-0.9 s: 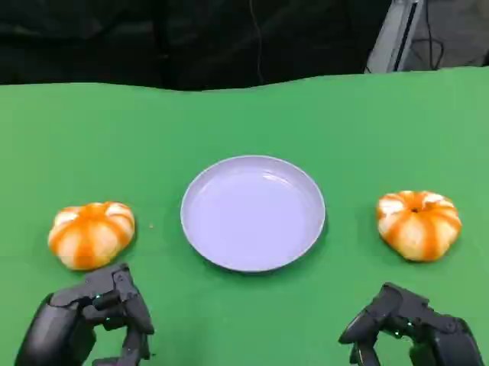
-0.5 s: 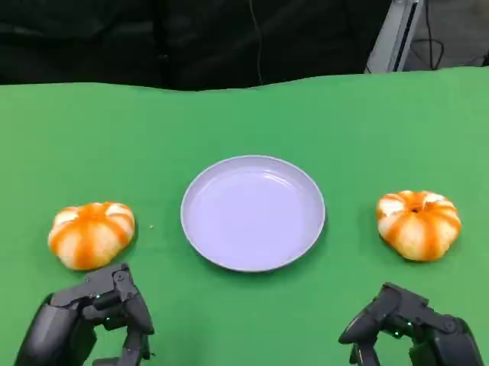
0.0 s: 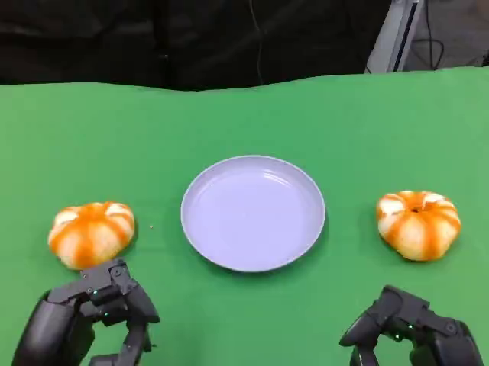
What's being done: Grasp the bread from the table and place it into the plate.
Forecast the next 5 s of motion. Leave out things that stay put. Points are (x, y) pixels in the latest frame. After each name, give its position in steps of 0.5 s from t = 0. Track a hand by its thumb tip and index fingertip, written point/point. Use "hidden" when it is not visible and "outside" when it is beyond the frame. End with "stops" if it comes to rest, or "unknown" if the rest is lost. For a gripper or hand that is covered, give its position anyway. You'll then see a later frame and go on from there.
orange and white striped bread: (92, 236) (92, 236) (92, 236) (92, 236) (92, 236) (92, 236) (92, 236) (92, 236) (92, 236) (93, 227) (93, 210)
left robot hand: (140, 321)/(158, 321) (160, 313)/(172, 243) (146, 295)/(152, 199) (146, 292)/(151, 193) (131, 267)/(138, 181) (124, 264)/(130, 183) (115, 262)/(119, 188) (116, 258)/(115, 200) (120, 249)/(125, 202) (120, 240)/(128, 206) (125, 228)/(131, 203)
right robot hand: (359, 345)/(340, 344) (358, 348)/(338, 346) (358, 348)/(338, 346) (358, 348)/(338, 345) (357, 348)/(336, 345) (355, 348)/(334, 347) (354, 348)/(333, 346) (353, 347)/(332, 345) (352, 348)/(332, 348) stops

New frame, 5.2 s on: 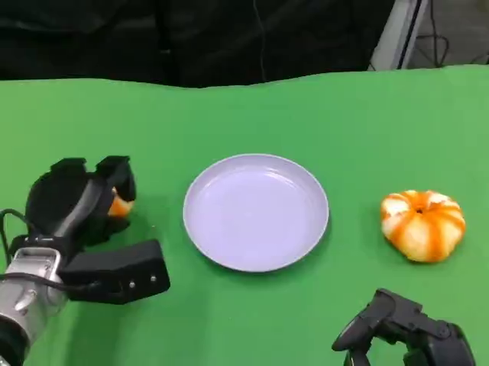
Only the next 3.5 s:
orange and white striped bread: (93, 200) (140, 171) (209, 170) (242, 200) (250, 227) stops
left robot hand: (128, 222)/(131, 200) (173, 196)/(177, 178) (236, 196)/(241, 181) (262, 218)/(278, 185) (257, 237)/(283, 172) (244, 243)/(261, 158) (231, 250)/(238, 143) (189, 275)/(198, 180)

